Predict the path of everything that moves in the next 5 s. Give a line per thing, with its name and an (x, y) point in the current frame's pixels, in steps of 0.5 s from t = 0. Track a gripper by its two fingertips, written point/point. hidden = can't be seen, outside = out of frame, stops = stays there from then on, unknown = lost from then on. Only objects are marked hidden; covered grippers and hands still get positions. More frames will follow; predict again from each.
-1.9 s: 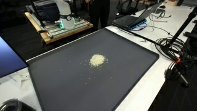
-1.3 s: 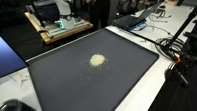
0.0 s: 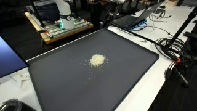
gripper: (101, 28)/(107, 28) (107, 37)/(112, 37) (109, 41)/(115, 40) (110, 42)/(116, 40) (107, 50)/(115, 45) (101, 55)/(112, 49) (97, 61)/(109, 53) (92, 65)/(104, 55) (92, 60)/(102, 50) (83, 57)/(94, 49) (77, 52)/(88, 47)

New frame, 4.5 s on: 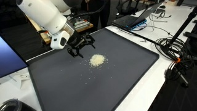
gripper: (83, 57)/(93, 48) (77, 52)/(88, 47) (80, 49)/(89, 46) (83, 48)/(94, 44) (79, 49)/(90, 45) (79, 50)/(90, 44) (84, 49)/(93, 44) (86, 49)/(95, 44) (88, 49)/(96, 43) (92, 47)/(98, 42) (91, 49)/(98, 46)

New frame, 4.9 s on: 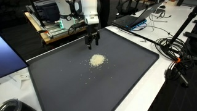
gripper: (91, 49)/(97, 45) (102, 41)/(106, 39) (103, 39)/(108, 36) (97, 46)/(105, 41) (95, 54)/(103, 48) (92, 59)/(100, 52) (92, 61)/(99, 54) (93, 61)/(98, 57) (95, 61)/(97, 58) (96, 60)/(97, 59) (96, 60)/(97, 59)

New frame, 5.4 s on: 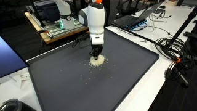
gripper: (96, 60)/(97, 59) (95, 61)/(99, 57) (94, 59)/(101, 53) (97, 54)/(104, 51) (98, 52)/(105, 50) (98, 54)/(105, 54) (99, 55)/(107, 54) (99, 57)/(108, 53) (97, 57)/(107, 51) (94, 60)/(104, 53) (94, 62)/(104, 55)

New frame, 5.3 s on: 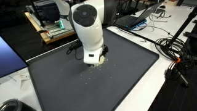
gripper: (93, 65)/(103, 57) (91, 64)/(101, 56) (86, 60)/(96, 51) (83, 57)/(92, 47) (84, 55)/(92, 46) (87, 51)/(97, 46) (85, 48)/(96, 45) (75, 49)/(85, 48) (73, 52)/(83, 50) (73, 52)/(84, 49) (82, 46)/(93, 41)

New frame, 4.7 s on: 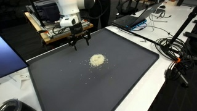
gripper: (76, 50)/(87, 46) (85, 45)/(95, 40) (87, 45)/(96, 41) (89, 48)/(97, 45) (96, 45)/(103, 42) (97, 48)/(104, 44) (95, 53)/(101, 46) (98, 58)/(101, 51) (99, 62)/(100, 54) (99, 62)/(100, 56) (100, 61)/(100, 59)

